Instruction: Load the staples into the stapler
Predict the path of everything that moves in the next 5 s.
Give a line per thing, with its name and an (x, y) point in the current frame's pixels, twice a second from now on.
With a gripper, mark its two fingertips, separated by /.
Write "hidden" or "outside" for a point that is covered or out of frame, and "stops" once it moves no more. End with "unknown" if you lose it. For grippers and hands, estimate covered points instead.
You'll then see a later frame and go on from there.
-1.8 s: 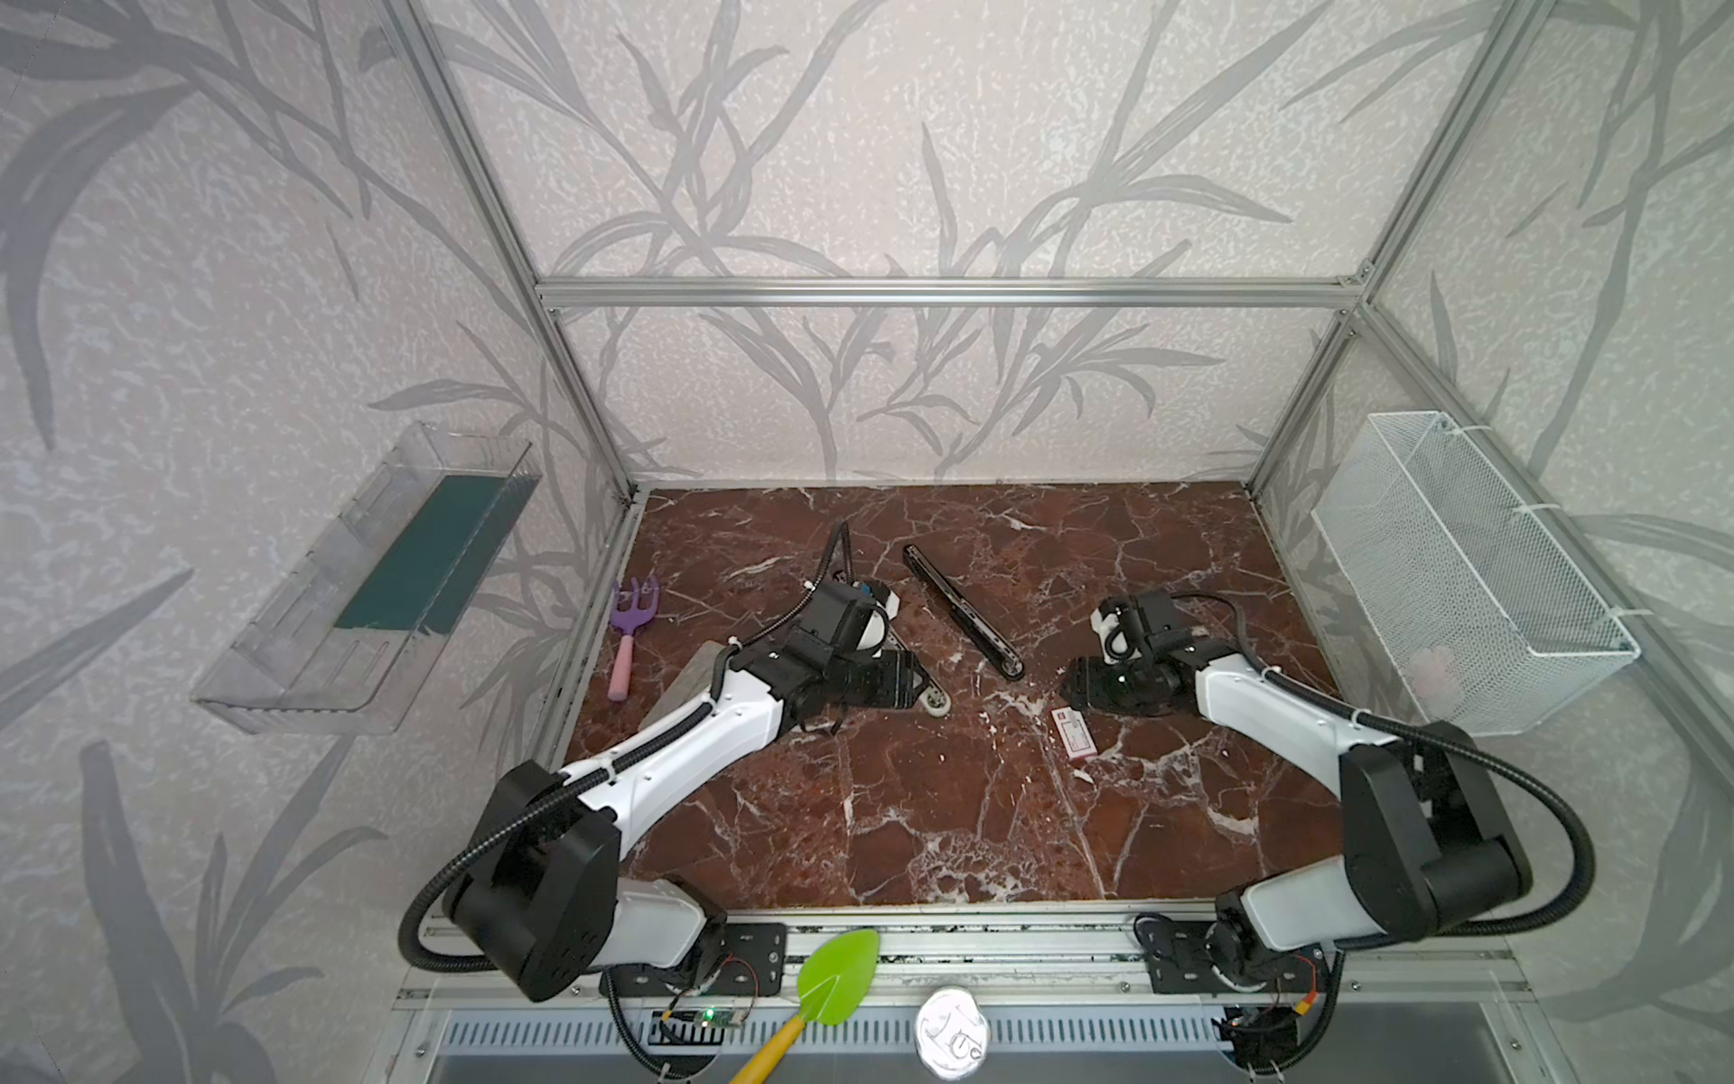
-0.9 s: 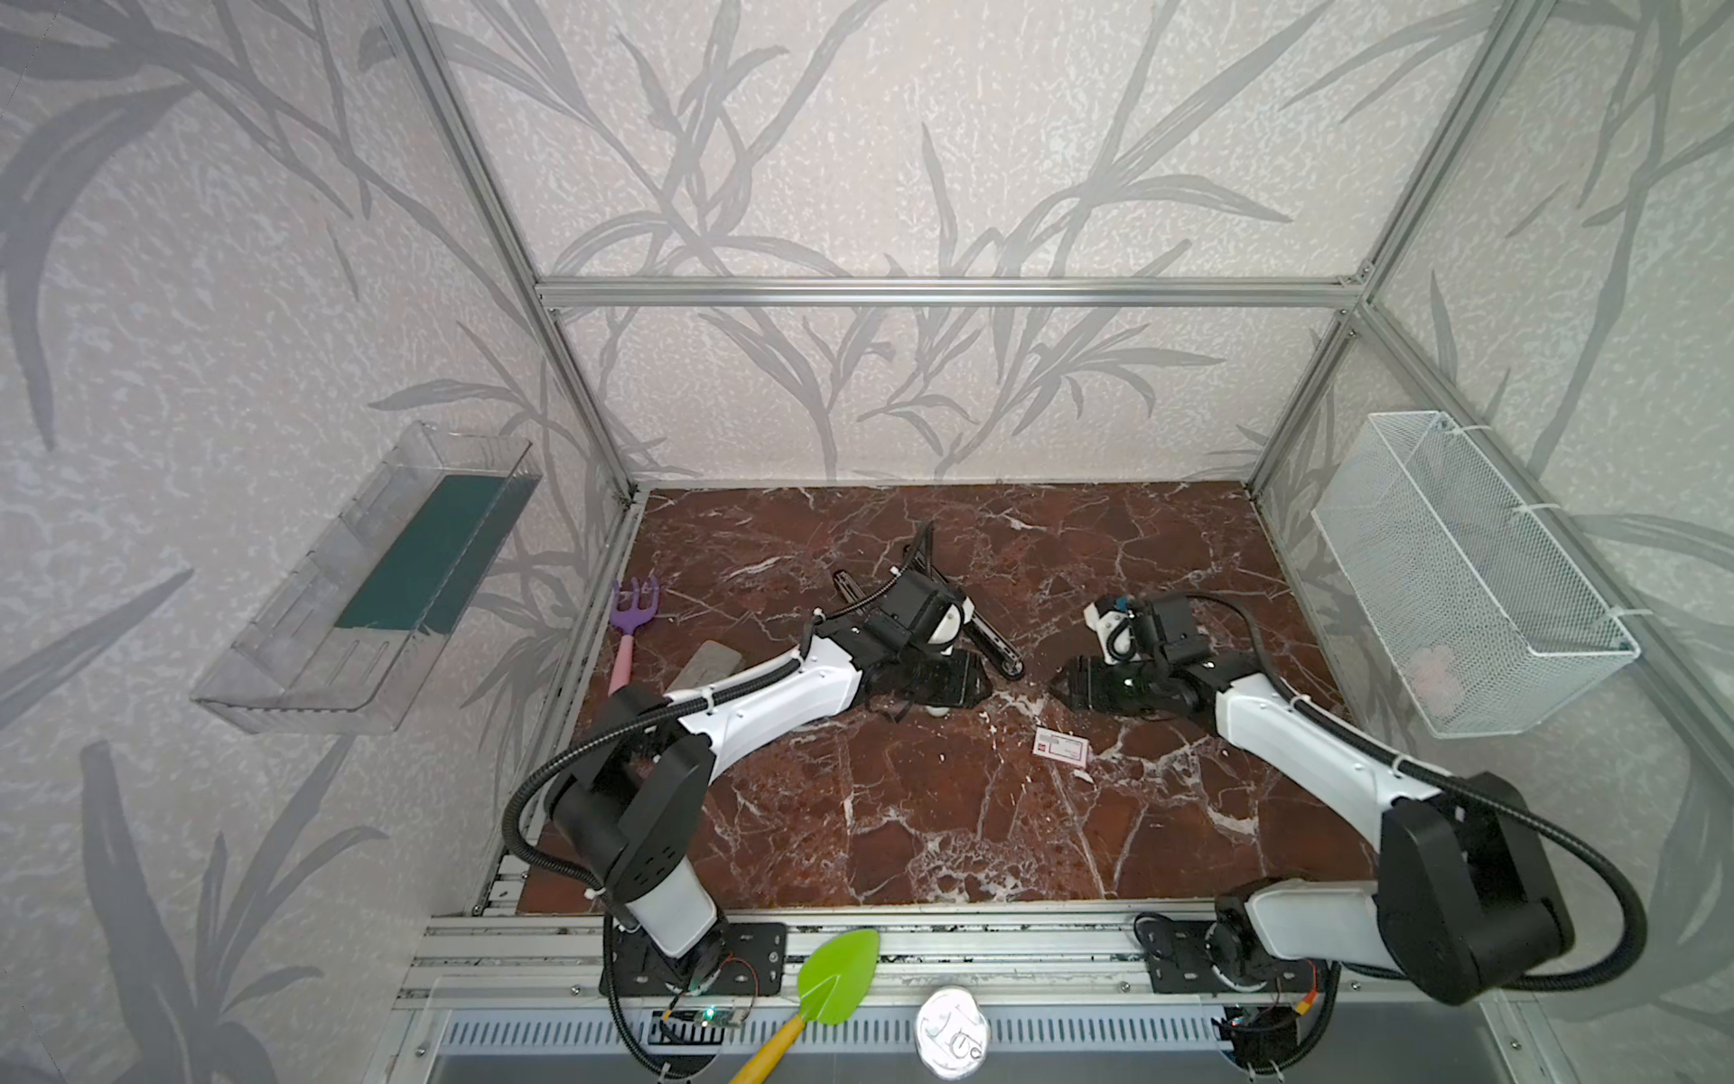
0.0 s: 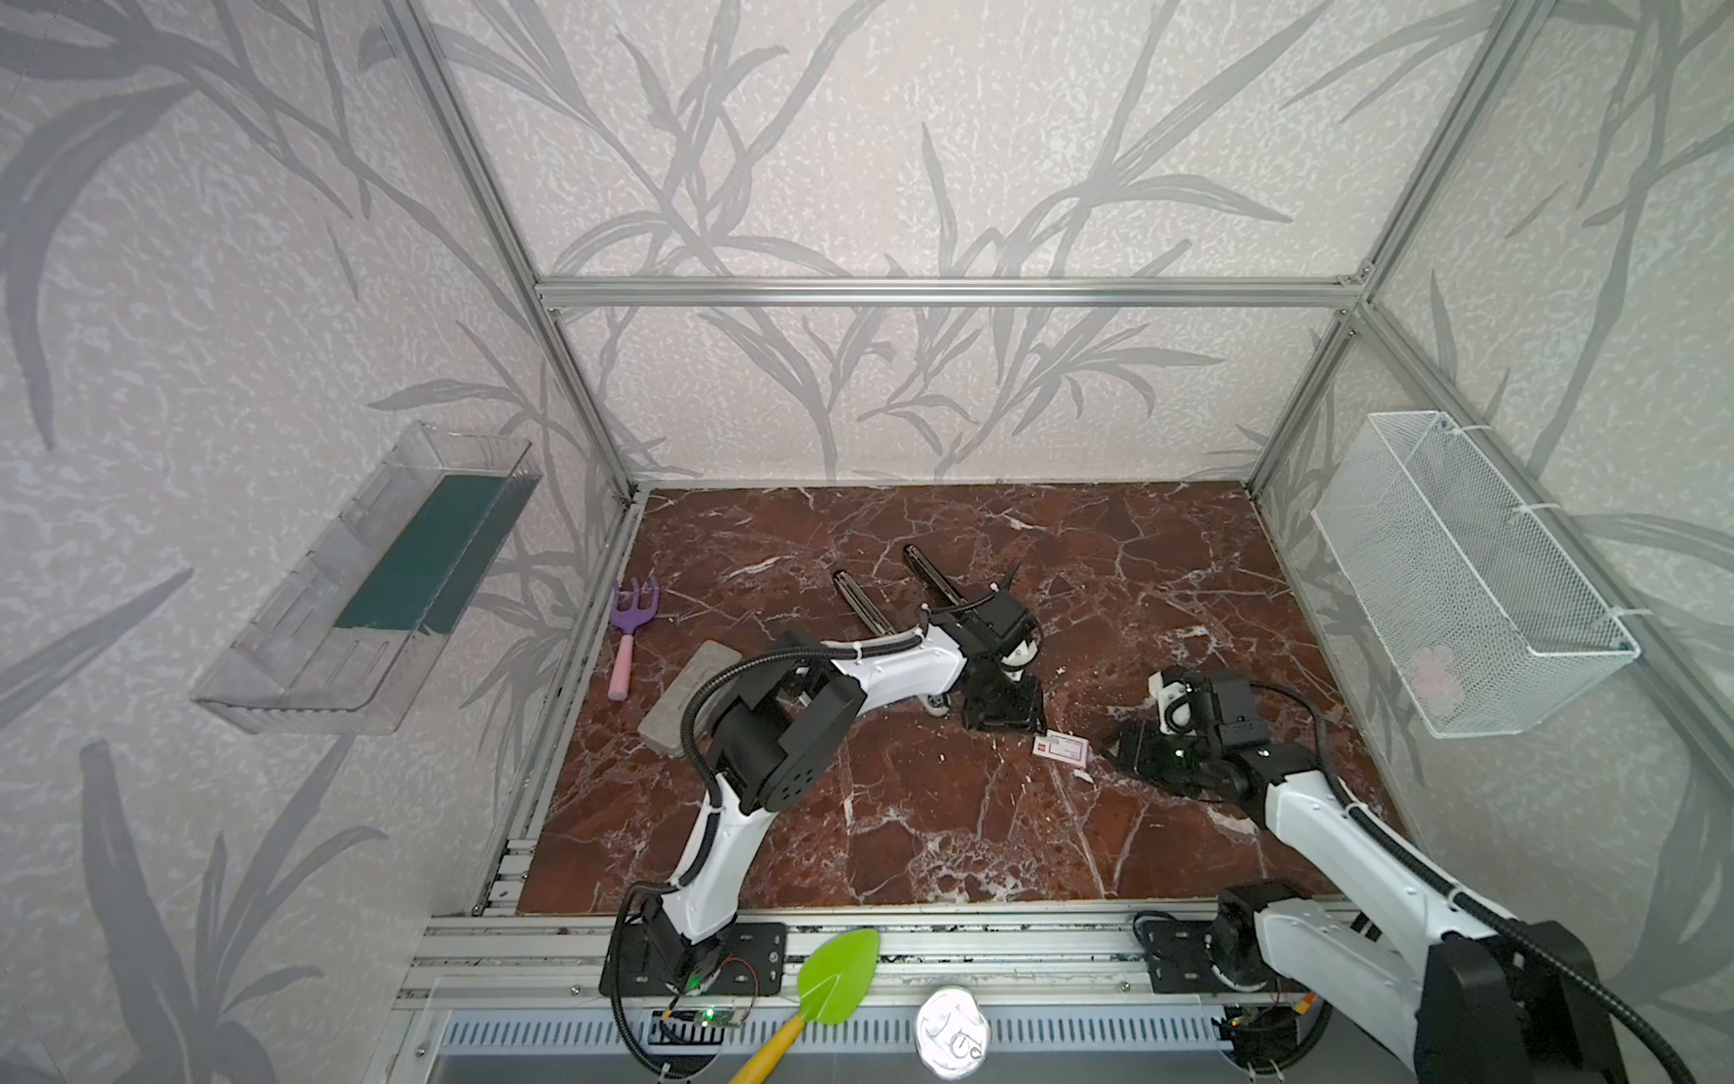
robot's right gripper: (1099, 748)/(1127, 761) (1093, 747)/(1118, 760) (1089, 750)/(1113, 762) (1086, 749)/(1104, 757) (1086, 756)/(1096, 760) (1090, 755)/(1092, 755) (1087, 754)/(1096, 757) (1078, 756)/(1085, 757) (1082, 753)/(1083, 753) (1095, 751)/(1095, 751) (1090, 745)/(1110, 750)

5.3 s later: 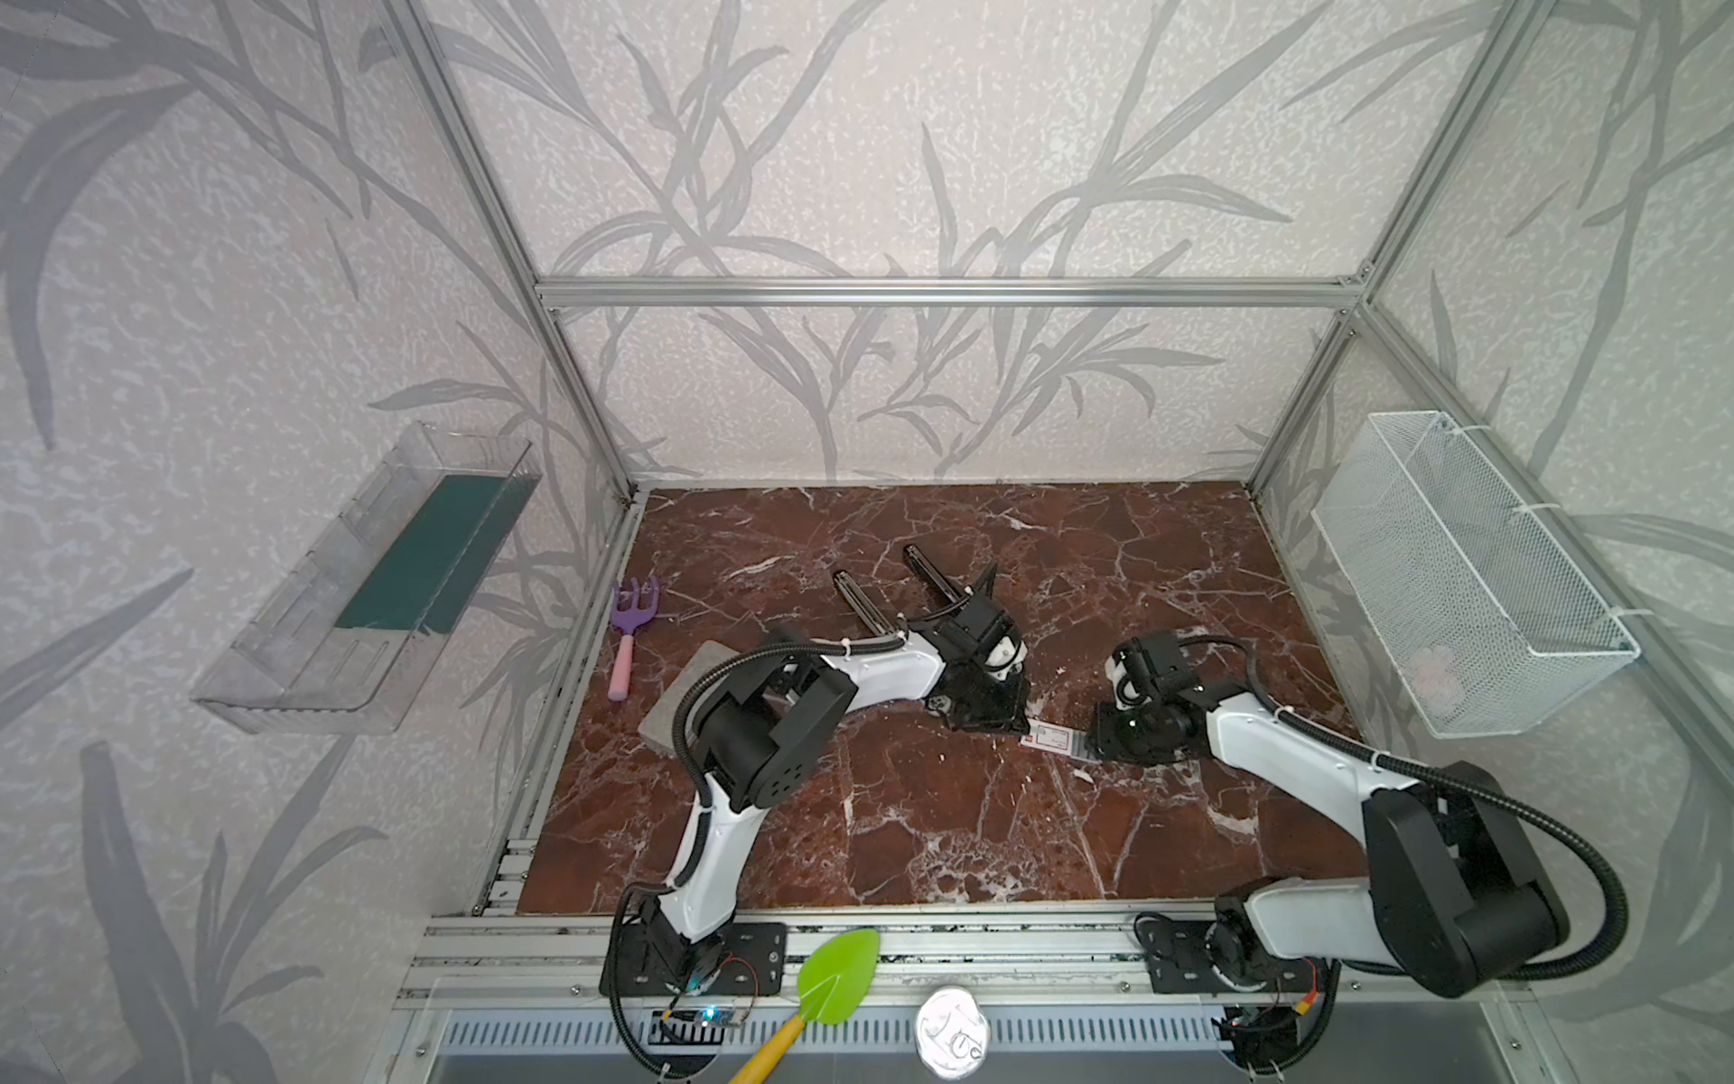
robot's left gripper: (1030, 731)/(1030, 731) (1030, 731)/(1030, 731) (1030, 730)/(1031, 730) (1030, 728)/(1030, 728) (1030, 728)/(1030, 728) (1030, 728)/(1030, 728) (1030, 725)/(1030, 725) (1034, 719)/(1041, 718) (990, 692)/(1013, 689) (865, 693)/(899, 685) (818, 711)/(854, 698)
robot's right gripper: (1086, 744)/(1105, 748) (1097, 748)/(1107, 750) (1105, 748)/(1105, 748) (1114, 743)/(1114, 743) (1100, 741)/(1115, 745) (1108, 747)/(1108, 747) (1112, 747)/(1113, 747) (1115, 743)/(1122, 745) (1093, 708)/(1119, 710) (945, 682)/(974, 671) (904, 673)/(922, 665)

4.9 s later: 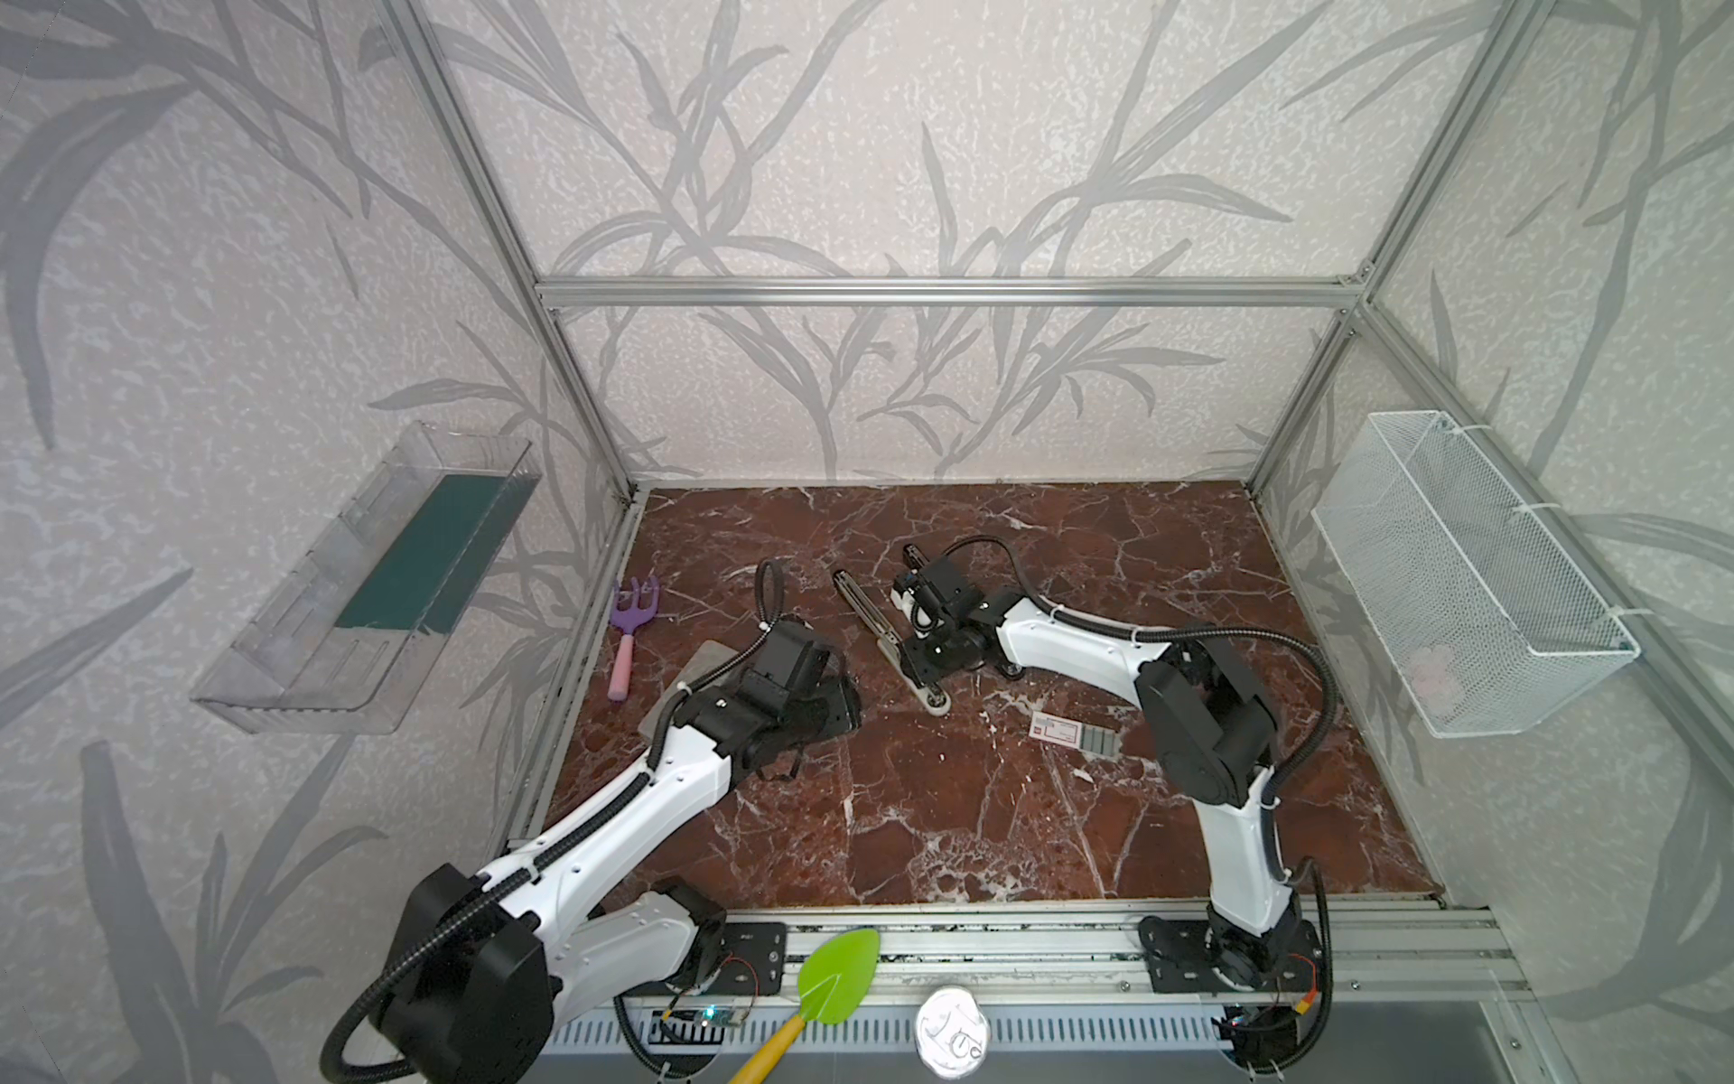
long grey metal stapler: (891, 642) (884, 660) (878, 675) (882, 675) (894, 673) stops
robot's left gripper: (822, 712)/(858, 699) (809, 708)/(844, 693) (814, 710)/(847, 695) (820, 709)/(851, 694) (851, 677)/(878, 665) (871, 676)/(897, 664) (858, 694)/(885, 682) stops
robot's right gripper: (903, 669)/(926, 659) (910, 690)/(919, 685) (873, 733)/(891, 726) (950, 691)/(970, 686) (1059, 700)/(1077, 700) (1098, 728)/(1109, 729) (1110, 742)/(1118, 743) stops

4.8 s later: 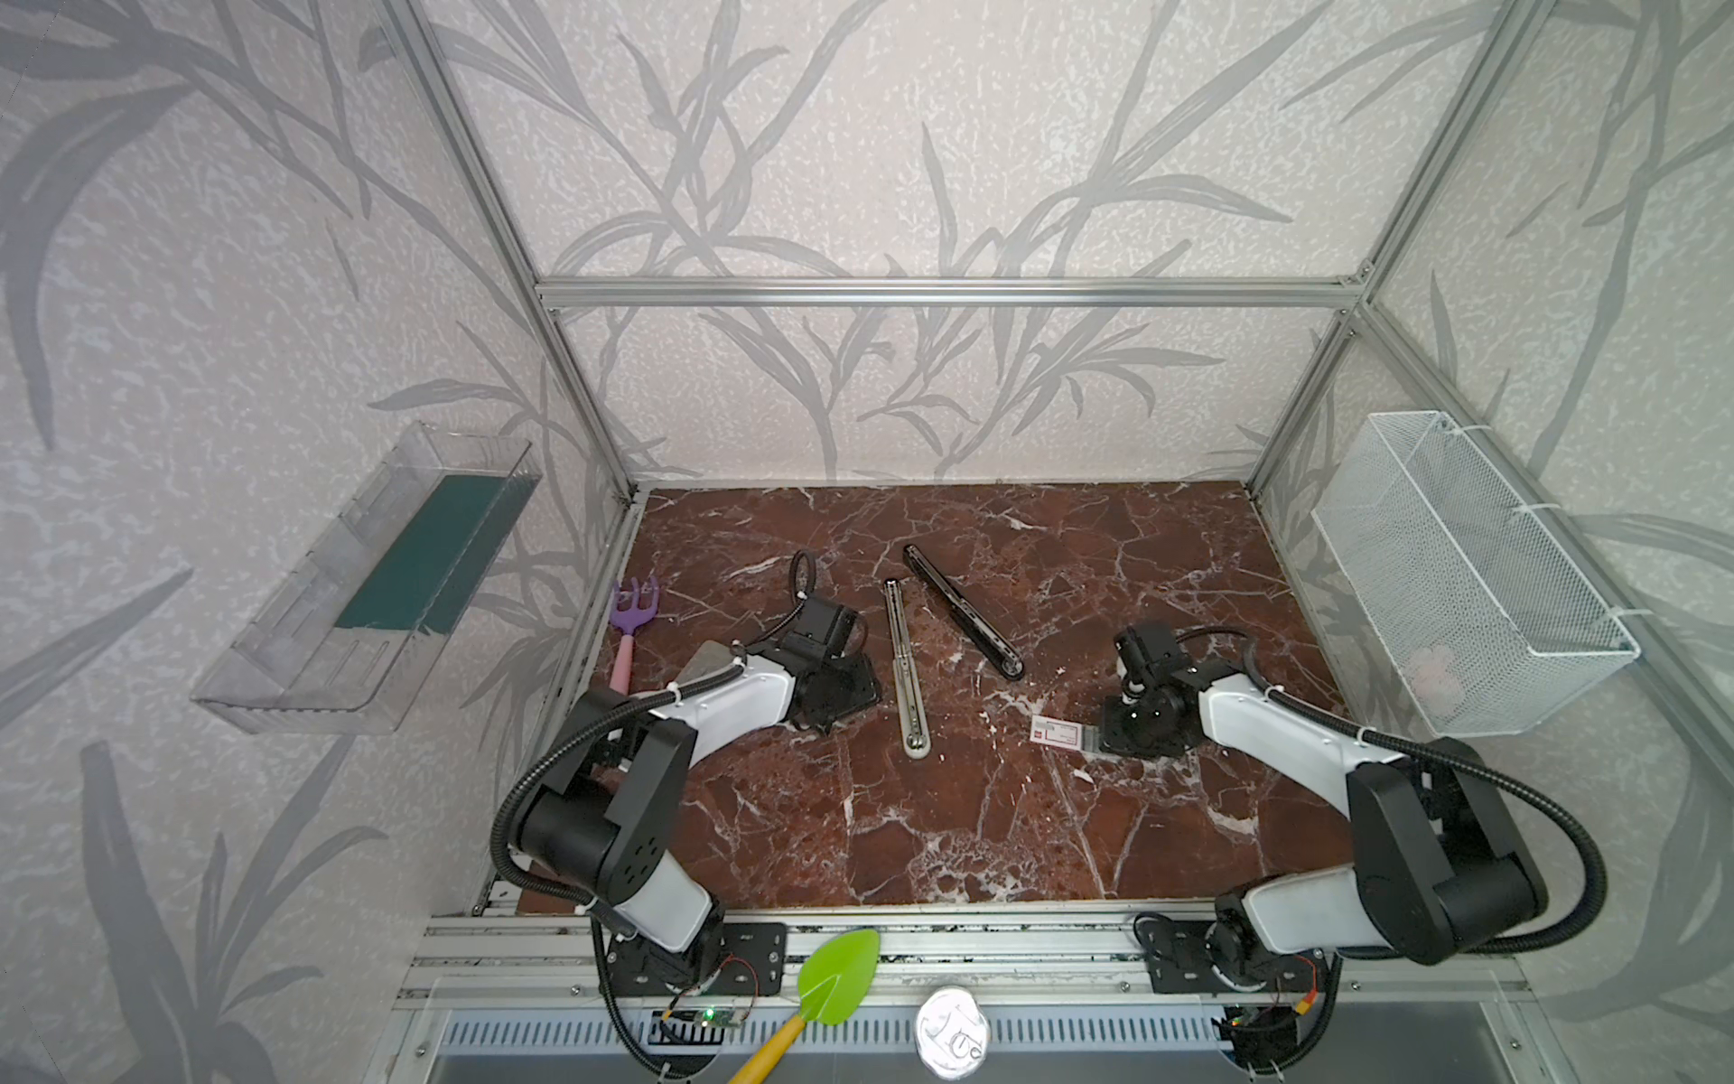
silver staple strip: hidden hidden (1030, 672) (965, 626) (943, 632) (937, 640) (937, 642) (937, 642) hidden hidden hidden
robot's left gripper: (855, 702)/(883, 689) (854, 692)/(883, 679) (868, 647)/(895, 635) (899, 625)/(906, 618) (919, 627)/(922, 623) (930, 631)/(932, 629) (932, 633)/(935, 631) (933, 631)/(934, 630) (930, 627)/(932, 626) (913, 640)/(917, 639) (905, 650)/(910, 649)
robot's right gripper: (1114, 743)/(1115, 743) (1112, 734)/(1113, 734) (1031, 674)/(1031, 674) (965, 630)/(965, 630) (935, 636)/(935, 636) (933, 638)/(933, 638) (933, 640)/(932, 640) (933, 640)/(933, 640) (945, 637)/(944, 638) (955, 652)/(956, 654) (957, 660)/(959, 661)

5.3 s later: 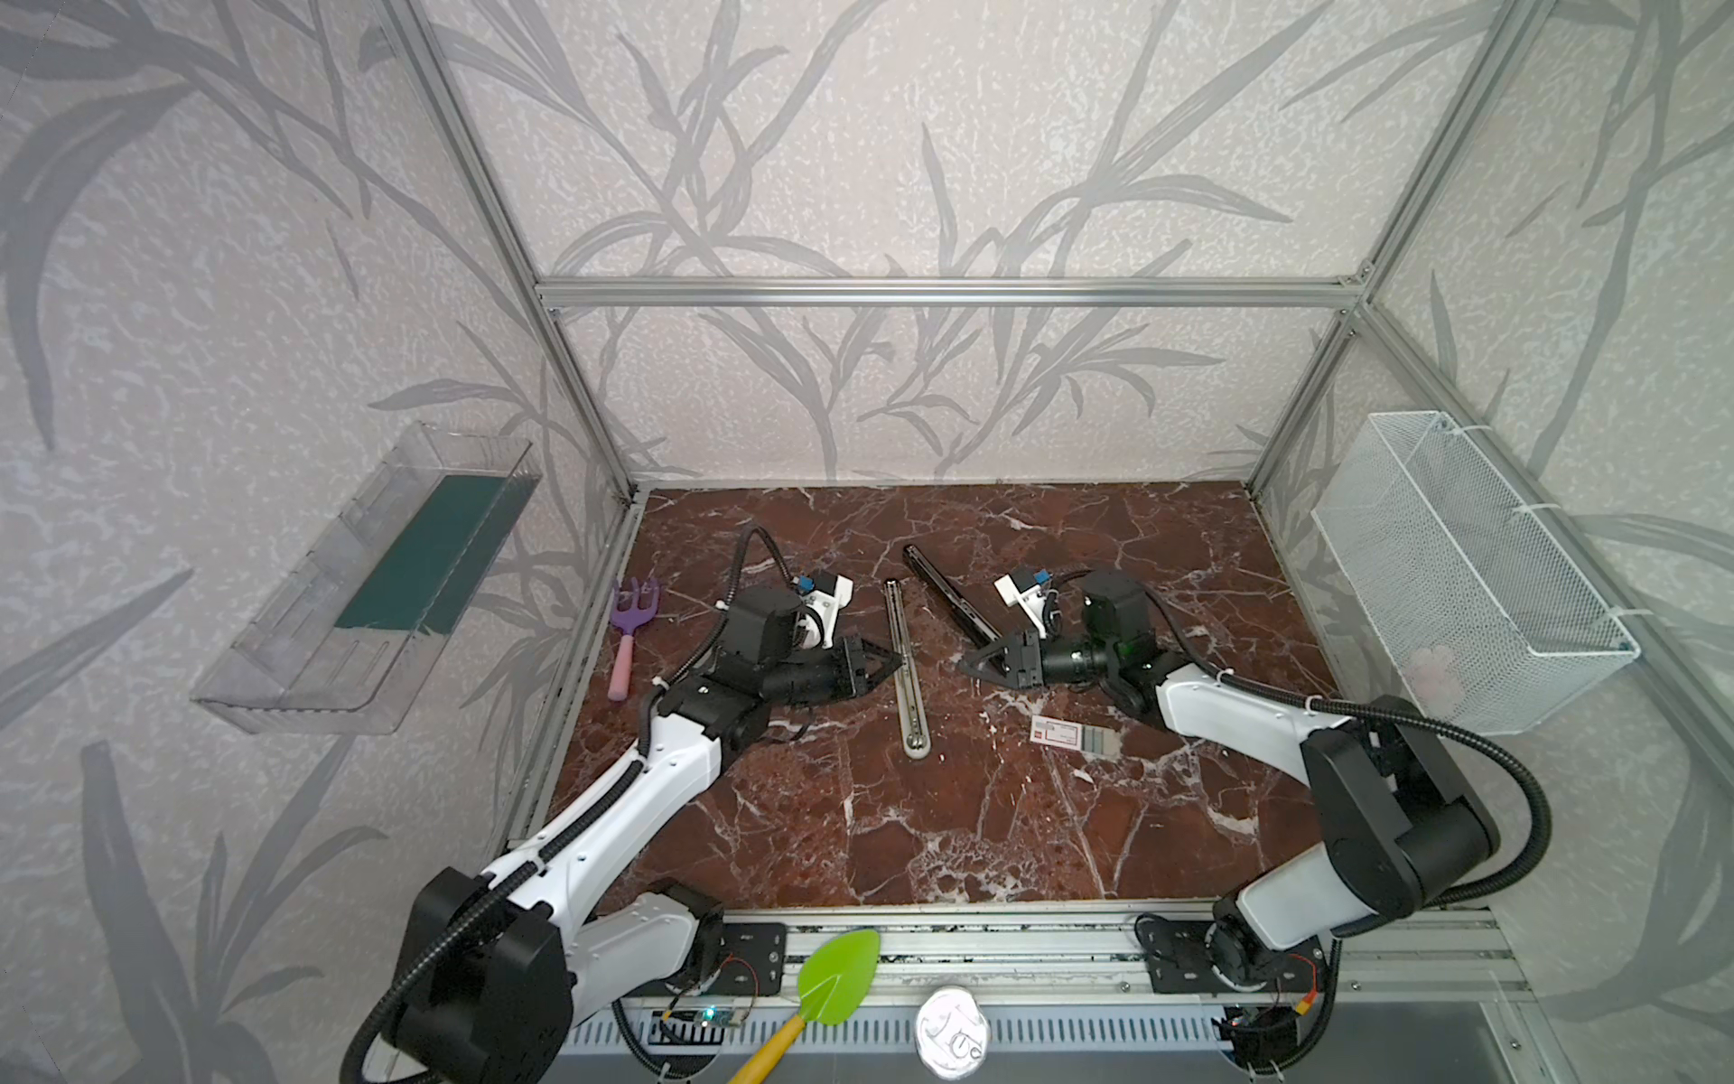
robot's left gripper: (894, 662)/(900, 660) (859, 676)/(868, 673) (765, 727)/(776, 725) (762, 711)/(786, 706) (863, 694)/(886, 689) (933, 705)/(959, 701) (1010, 716)/(1037, 715) (1028, 737)/(1047, 735) stops
robot's right gripper: (961, 667)/(964, 669) (973, 683)/(977, 684) (1006, 703)/(1013, 704) (1032, 709)/(1040, 709) (1096, 723)/(1100, 724) (1115, 735)/(1125, 737) (1127, 749)/(1128, 749) stops

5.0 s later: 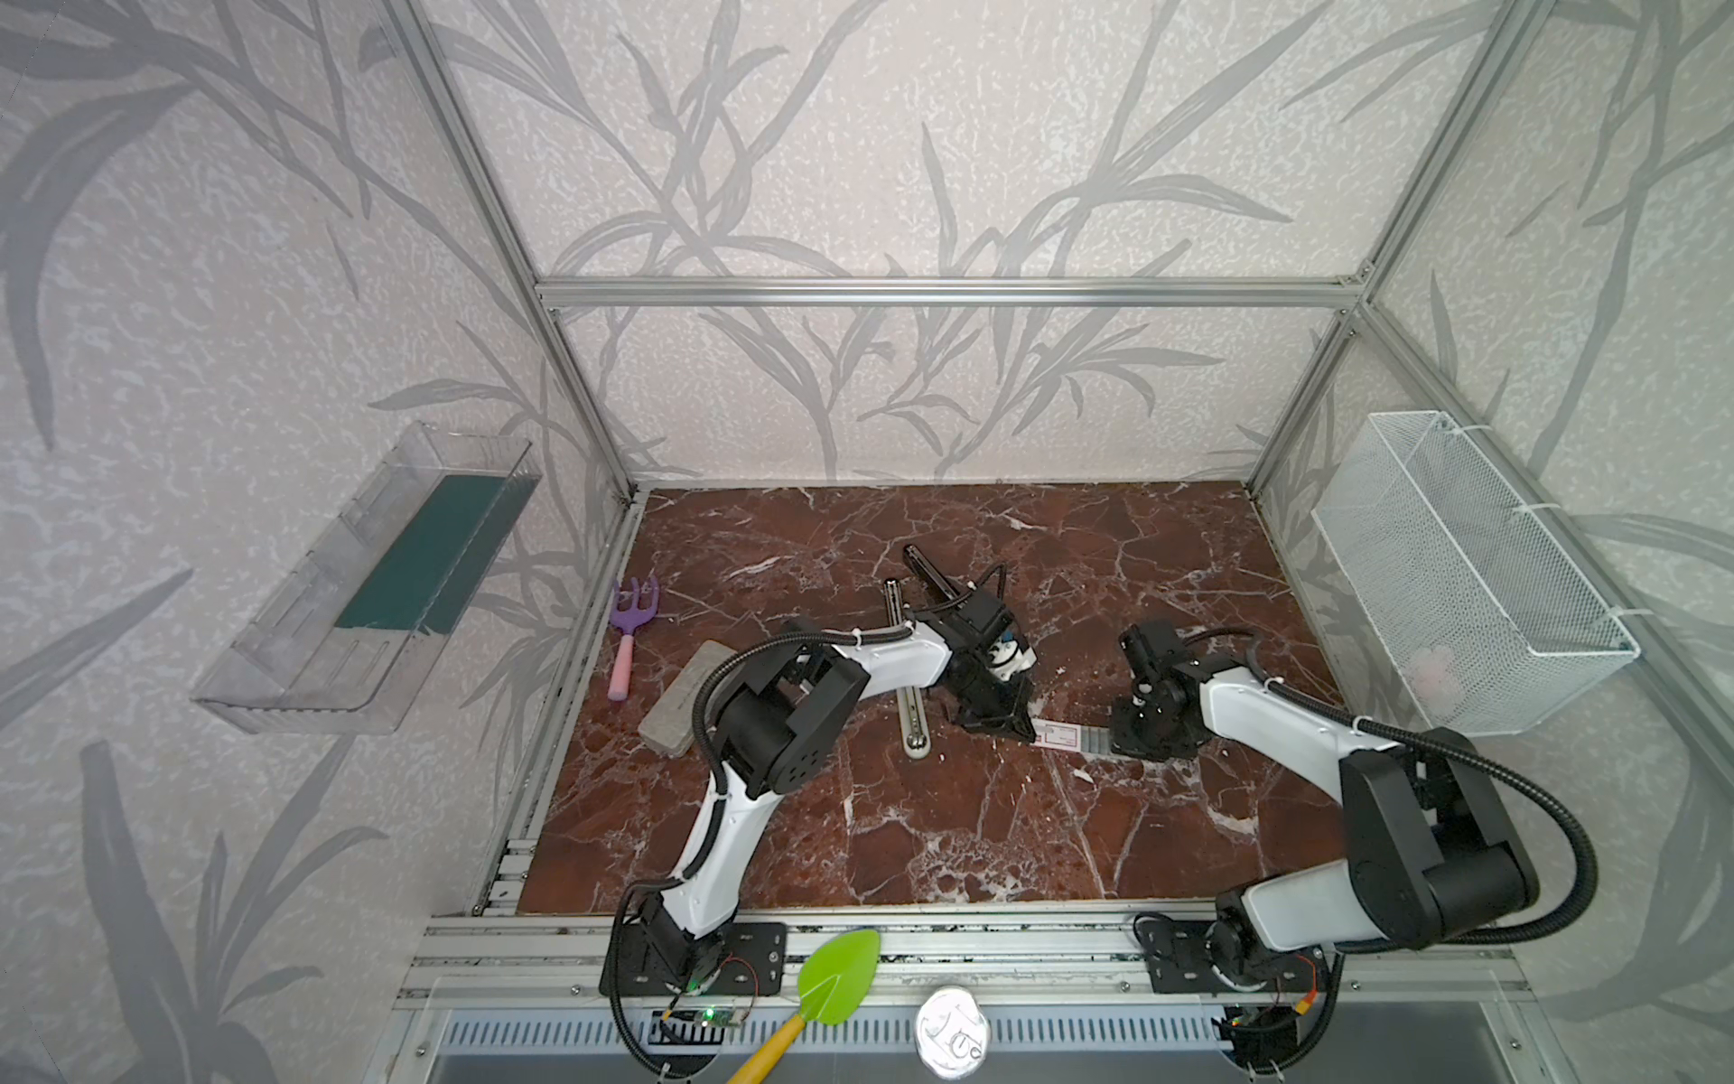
robot's left gripper: (1034, 736)/(1034, 736) (1023, 736)/(1039, 734) (1002, 723)/(1021, 722) (995, 722)/(1015, 721) (989, 713)/(1009, 712) (966, 666)/(990, 660) (939, 614)/(949, 608) stops
robot's right gripper: (1131, 748)/(1132, 748) (1130, 743)/(1138, 744) (1108, 739)/(1115, 740) (1104, 744)/(1109, 744) (1107, 744)/(1107, 744) (1103, 710)/(1104, 710) (985, 648)/(985, 648) (957, 620)/(957, 620) (946, 634)/(946, 634) stops

